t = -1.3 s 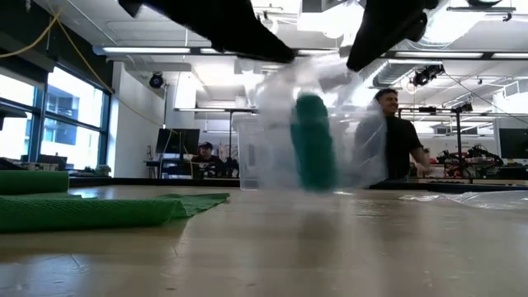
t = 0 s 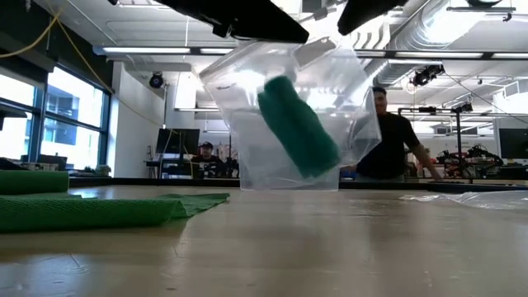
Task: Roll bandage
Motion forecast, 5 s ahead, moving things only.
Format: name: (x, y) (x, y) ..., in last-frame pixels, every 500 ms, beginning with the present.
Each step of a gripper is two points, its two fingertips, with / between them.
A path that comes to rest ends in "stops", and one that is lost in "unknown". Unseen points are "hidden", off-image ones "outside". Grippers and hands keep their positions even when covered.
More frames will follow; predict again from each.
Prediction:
clear zip bag: (293, 111) (286, 108) (279, 105) (276, 102) (276, 101) (275, 101) (271, 105) (271, 104) (272, 103) (272, 102) (280, 101)
rolled green bandage: (298, 128) (288, 128) (278, 129) (273, 130) (273, 130) (272, 130) (266, 136) (267, 135) (269, 133) (269, 133) (275, 131)
robot's left gripper: (309, 37)/(309, 37) (307, 30)/(307, 30) (296, 23)/(296, 23) (298, 17)/(298, 17) (299, 12)/(299, 12) (299, 13)/(299, 13) (296, 20)/(296, 20) stops
robot's right gripper: (341, 29)/(341, 32) (334, 63)/(336, 63) (355, 63)/(356, 64) outside outside outside (313, 3)/(313, 6) (306, 3)/(306, 4) outside (308, 7)/(307, 10) outside

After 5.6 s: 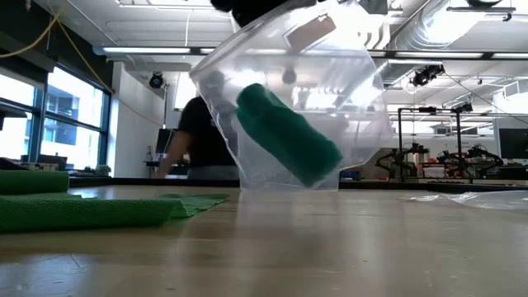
clear zip bag: (293, 97) (292, 97) (325, 91) (339, 88) (339, 85) (340, 83) (339, 84) (359, 87) (367, 88) stops
rolled green bandage: (288, 135) (290, 136) (320, 131) (332, 126) (332, 121) (332, 116) (331, 120) (358, 126) (365, 126) stops
robot's left gripper: outside outside (297, 49)/(298, 48) (285, 49)/(285, 47) outside outside (320, 1)/outside (295, 54)/(294, 53) (274, 82)/(273, 82) (264, 95)/(263, 95) (257, 100)/(256, 99)

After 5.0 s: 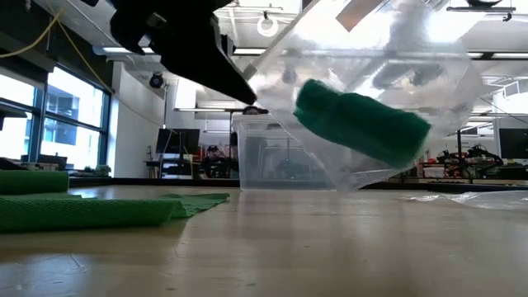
clear zip bag: (365, 87) (359, 85) (356, 86) (356, 85) (360, 86) (368, 87) (364, 87) (360, 87) (273, 95) (221, 124) (183, 158)
rolled green bandage: (362, 124) (357, 123) (356, 124) (356, 124) (357, 125) (362, 124) (360, 123) (358, 126) (275, 127) (222, 148) (182, 173)
robot's left gripper: (257, 100)/(256, 99) (265, 55)/(260, 50) (257, 59)/(256, 59) (271, 41)/(269, 39) (315, 13)/(313, 1) (311, 30)/(311, 30) outside (317, 35)/(316, 20) (262, 73)/(262, 73) (183, 94)/(183, 94) (170, 150)/(170, 154)

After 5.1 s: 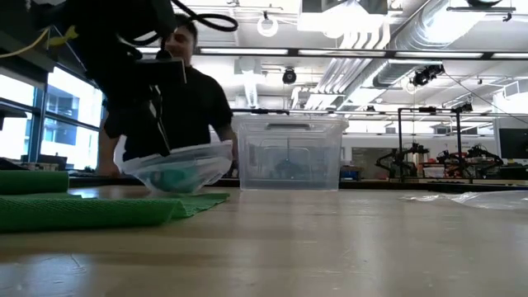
clear zip bag: (175, 165) (182, 182) stops
clear plastic bin: (290, 153) (290, 153) (290, 153) (323, 144) (355, 137) (356, 135) (355, 135) (357, 135) (357, 133) (341, 132) (328, 136)
clear plastic lid: (290, 121) (290, 121) (290, 121) (323, 106) (354, 94) (353, 88) (352, 87) (354, 87) (353, 82) (339, 83) (328, 87)
robot's left gripper: (171, 146)/(171, 153) (196, 97)/(202, 96) (229, 103)/(239, 103) (243, 105)/(249, 104) (262, 109)/(270, 107) (261, 79)/(265, 73) (262, 83)/(263, 74) (264, 98)/(269, 89) (276, 106)/(284, 97) (276, 88)/(282, 76) (276, 81)/(281, 68)
robot's right gripper: outside (321, 43)/(319, 47) (326, 122)/(328, 123) (334, 78)/(336, 84) (343, 106)/(344, 111) (344, 75)/(344, 83) (328, 51)/(333, 74) (310, 84)/(326, 104) (303, 86)/(316, 107) (303, 72)/(312, 92) (307, 65)/(303, 77)

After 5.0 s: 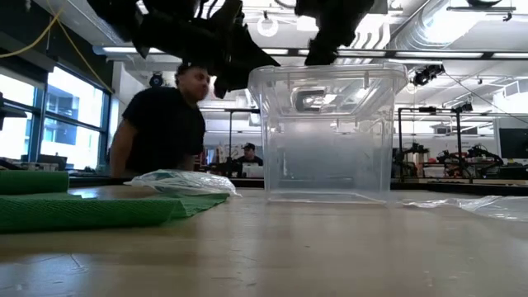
clear zip bag: (182, 182) (182, 182) (182, 182) (181, 182) (181, 182) (180, 182) (180, 182) (174, 182) (167, 182) (164, 182) (161, 182)
rolled green bandage: (173, 181) (173, 181) (173, 181) (173, 181) (173, 181) (173, 181) (173, 181) (167, 181) (161, 181) (159, 181) (155, 181)
clear plastic bin: (328, 136) (328, 136) (311, 136) (298, 136) (293, 136) (288, 136) (283, 138) (274, 139) (265, 139) (261, 139) (254, 139)
clear plastic lid: (328, 87) (328, 87) (312, 87) (299, 87) (294, 87) (288, 87) (284, 84) (276, 87) (266, 94) (262, 95) (255, 96)
robot's left gripper: (276, 81)/(281, 68) (258, 104)/(265, 93) (259, 107)/(266, 97) (257, 109)/(265, 99) (255, 108)/(262, 99) (255, 99)/(262, 89) (256, 100)/(263, 91) (249, 74)/(255, 62) (248, 77)/(254, 66) (246, 98)/(253, 87) (250, 101)/(257, 89)
robot's right gripper: (307, 65)/(303, 77) (309, 100)/(291, 90) (300, 116)/(280, 103) (285, 107)/(271, 92) (282, 98)/(272, 85) (282, 97)/(273, 84) (278, 94)/(270, 80) (276, 90)/(269, 77) (275, 89)/(268, 75) (272, 94)/(260, 79) (264, 105)/(253, 90)

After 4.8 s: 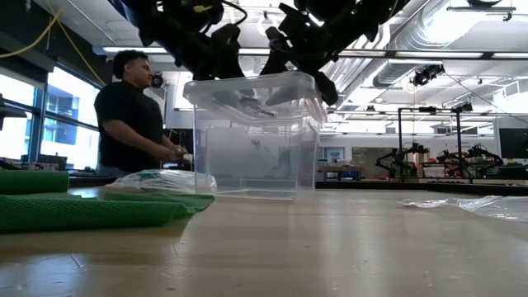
clear plastic lid: (256, 96) (255, 96) (253, 97) (251, 97) (249, 97) (251, 85) (257, 66) (285, 71) (348, 112) (393, 161) (394, 176)
robot's left gripper: (248, 107)/(255, 96) (234, 100)/(241, 93) (245, 107)/(248, 103) (253, 99)/(256, 95) (261, 91)/(264, 87) (262, 89)/(264, 84) (253, 45)/(255, 40) (205, 19)/(208, 15) (200, 20)/(203, 17) (185, 32)/(188, 30) (152, 79)/(155, 76)
robot's right gripper: (266, 105)/(254, 89) (264, 105)/(253, 90) (263, 104)/(253, 89) (262, 103)/(253, 89) (258, 99)/(251, 84) (260, 99)/(257, 95) (261, 96)/(260, 95) (279, 41)/(279, 40) (348, 88)/(349, 87) (388, 155)/(388, 154) (390, 169)/(390, 168)

